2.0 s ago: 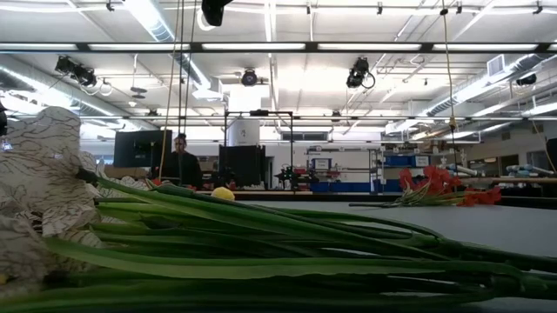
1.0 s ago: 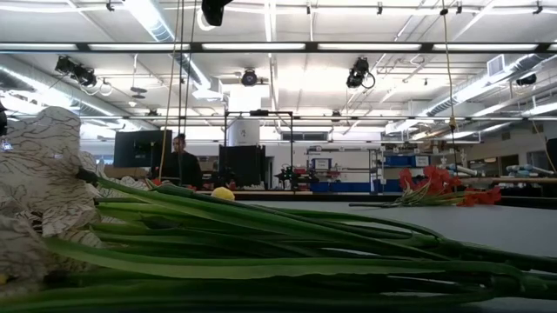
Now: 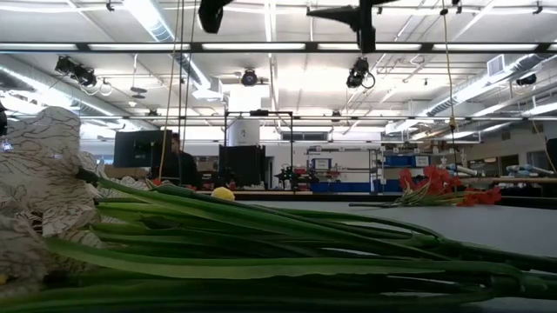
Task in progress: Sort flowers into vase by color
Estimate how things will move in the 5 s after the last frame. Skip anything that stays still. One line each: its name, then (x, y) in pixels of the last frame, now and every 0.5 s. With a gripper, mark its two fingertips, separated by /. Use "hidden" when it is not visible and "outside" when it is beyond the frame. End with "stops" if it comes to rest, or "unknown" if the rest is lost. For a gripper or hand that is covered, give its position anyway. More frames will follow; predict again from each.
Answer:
white flower bunch with long green leaves: (222, 233) (222, 233) (222, 233) (222, 233) (224, 236) (224, 189) (215, 59) (283, 22) (327, 13) (305, 12) (293, 14)
robot's left gripper: outside (242, 22)/outside (192, 59)/(189, 25) (180, 61)/(172, 30) (171, 59)/(164, 26) (170, 60)/(160, 28) (182, 60)/(176, 30) (190, 25)/(186, 2) outside outside outside
robot's right gripper: outside/(304, 13) (293, 41)/(302, 81) (277, 102)/(286, 142) (271, 118)/(271, 168) (268, 187)/(260, 204) (293, 284)/(288, 279) (235, 91)/(236, 94) (256, 1)/(257, 3) outside outside outside

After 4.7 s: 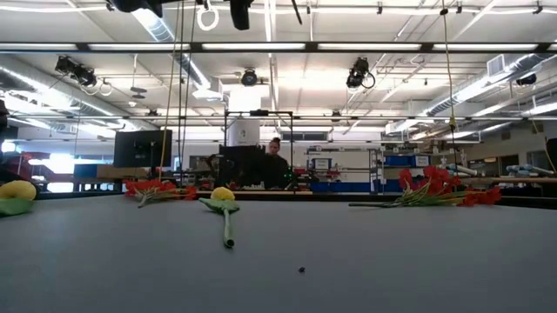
white flower bunch with long green leaves: (297, 11) (285, 19) (266, 30) (345, 30) (479, 27) hidden hidden hidden hidden hidden hidden
robot's left gripper: outside outside (275, 13)/(275, 12) (247, 9)/outside outside stops

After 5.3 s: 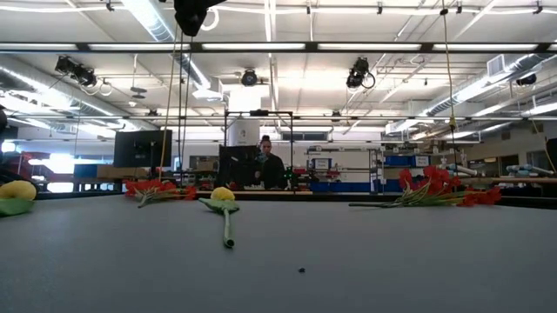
red flower bunch: (160, 191) (160, 191) (160, 191) (160, 191) (160, 191) (160, 191) (160, 191) (160, 191) (160, 191) (167, 187) (176, 181)
robot's left gripper: outside outside outside outside outside outside (197, 76)/(204, 61) (150, 162)/(167, 158) (140, 193)/(158, 192) (141, 206)/(158, 206) (154, 205)/(155, 205)
robot's right gripper: outside outside outside outside outside outside/(303, 7) outside/(290, 12) outside/(291, 18) outside/(290, 19) outside/(290, 18) outside/(289, 11)

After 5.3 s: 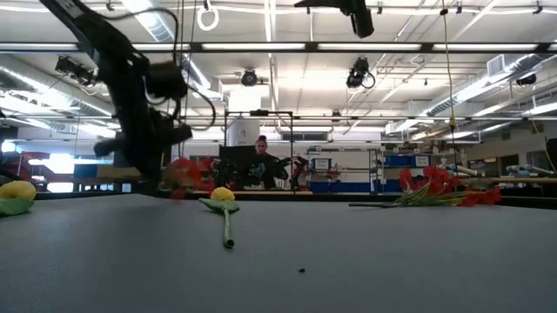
red flower bunch: (181, 177) (185, 46) hidden hidden hidden hidden hidden hidden hidden hidden hidden
robot's left gripper: (156, 183)/(158, 182) (152, 72)/(152, 70) outside outside outside outside outside outside outside outside outside
robot's right gripper: outside/(292, 5) outside/(294, 0) outside outside outside outside outside outside outside outside outside

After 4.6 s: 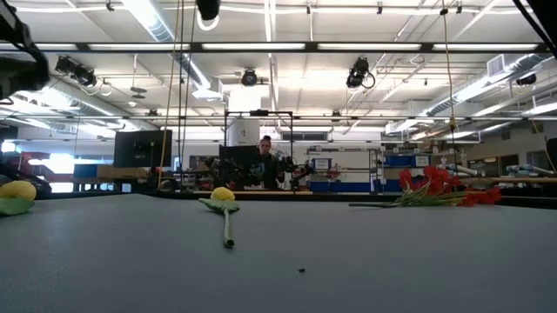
robot's right gripper: outside outside outside outside outside outside outside outside/(136, 2) (162, 52)/(191, 81) (188, 88)/(223, 113) (188, 86)/(224, 112)

